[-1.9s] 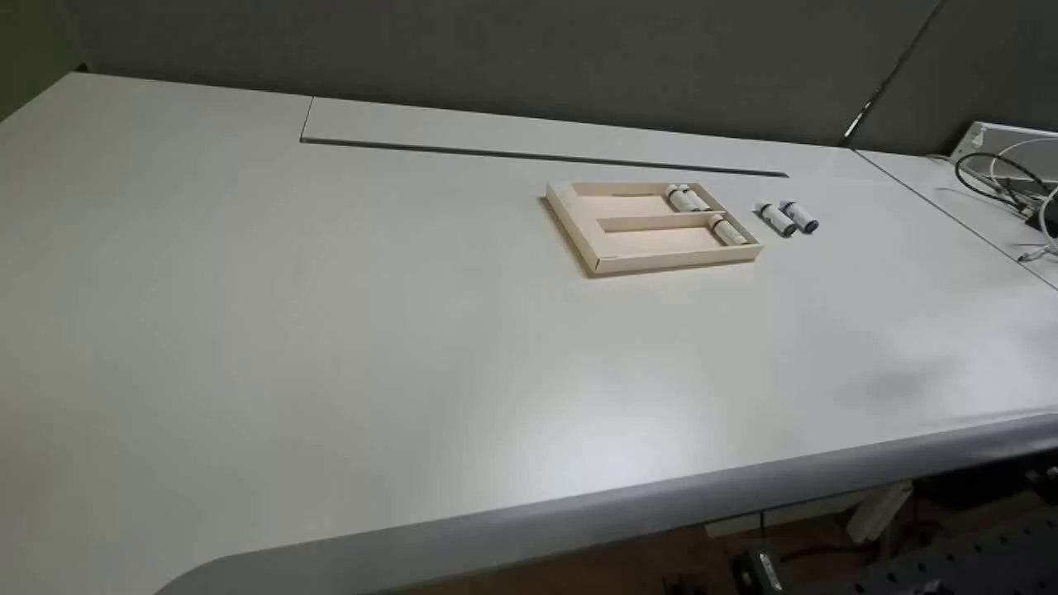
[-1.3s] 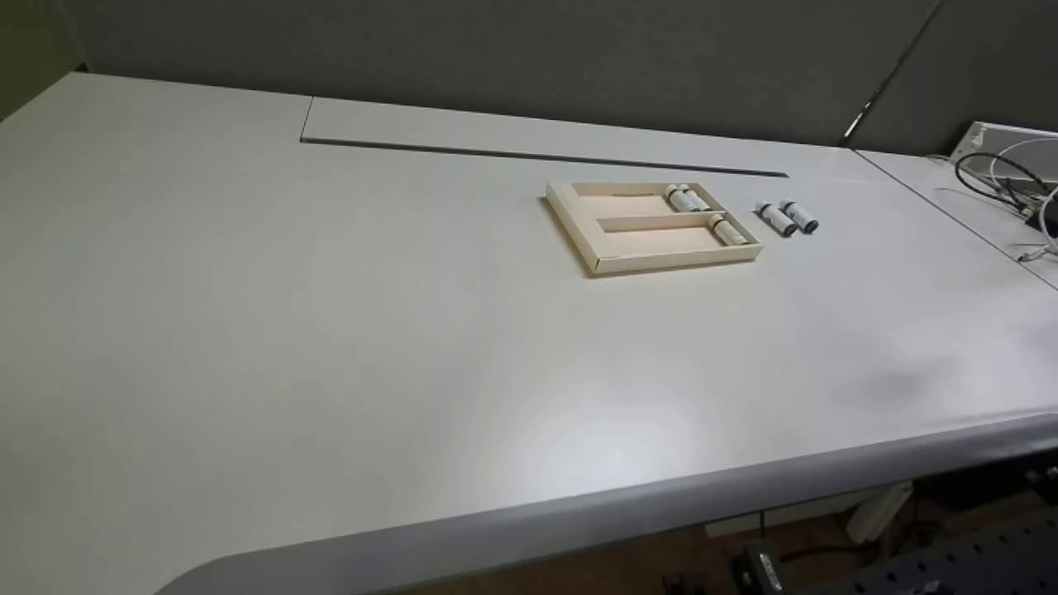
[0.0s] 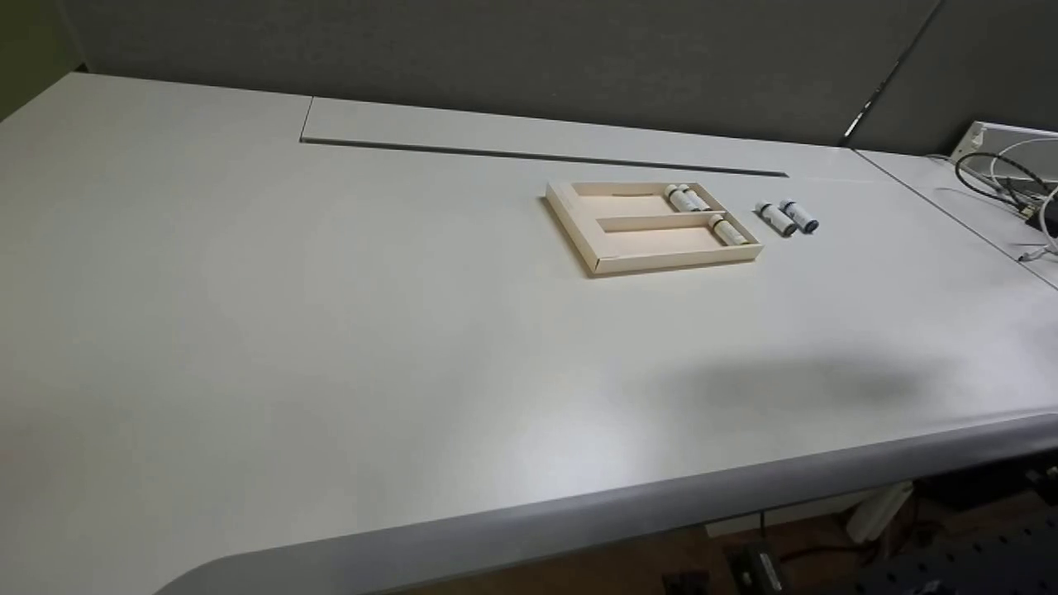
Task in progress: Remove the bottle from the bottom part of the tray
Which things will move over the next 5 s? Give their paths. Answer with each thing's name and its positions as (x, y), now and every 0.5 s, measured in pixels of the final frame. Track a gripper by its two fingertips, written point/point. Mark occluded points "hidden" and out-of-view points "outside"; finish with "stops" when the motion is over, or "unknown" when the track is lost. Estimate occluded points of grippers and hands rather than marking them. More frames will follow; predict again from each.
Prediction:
gripper: outside outside outside (852, 91)/(811, 77) (758, 187)/(718, 187) (749, 220)/(712, 229) (747, 227)/(709, 237) (750, 233)/(710, 241) (750, 233)/(709, 241) (748, 236)/(706, 243) (735, 251)/(701, 258)

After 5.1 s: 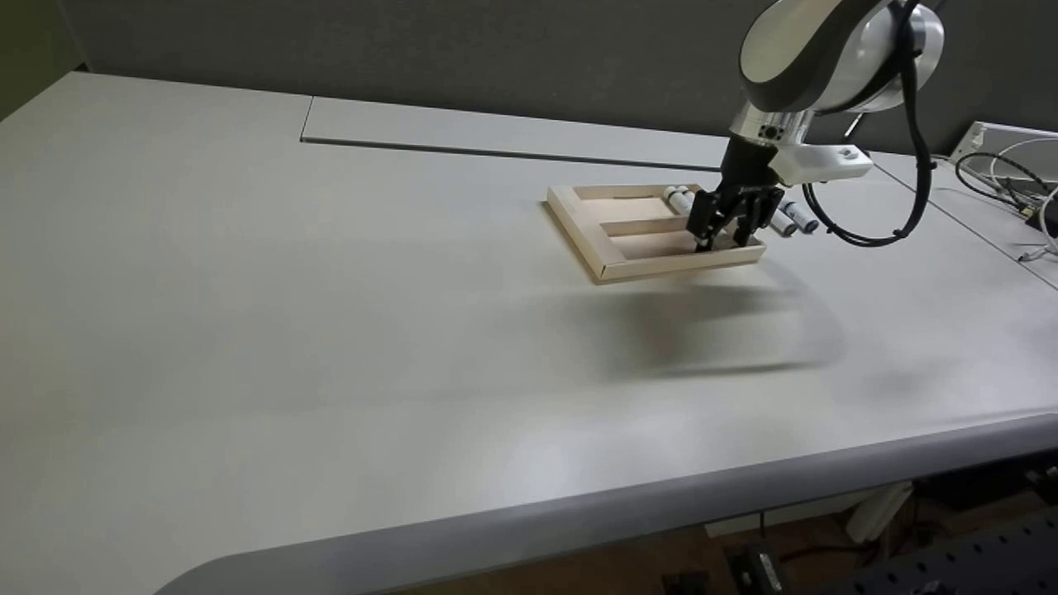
small bottle with pale yellow label: (724, 236) (727, 217) (780, 174) (844, 159) (879, 171) (885, 172) (863, 186) (845, 201) (836, 212) stops
gripper: (733, 251)/(701, 257) (724, 233)/(712, 235) (788, 162)/(775, 163) (869, 169)/(858, 169) (895, 178)/(884, 178) (896, 177)/(884, 177) (875, 186)/(865, 186) (851, 207)/(841, 209) (844, 217)/(834, 218) (841, 219)/(830, 221) (861, 196)/(831, 200)

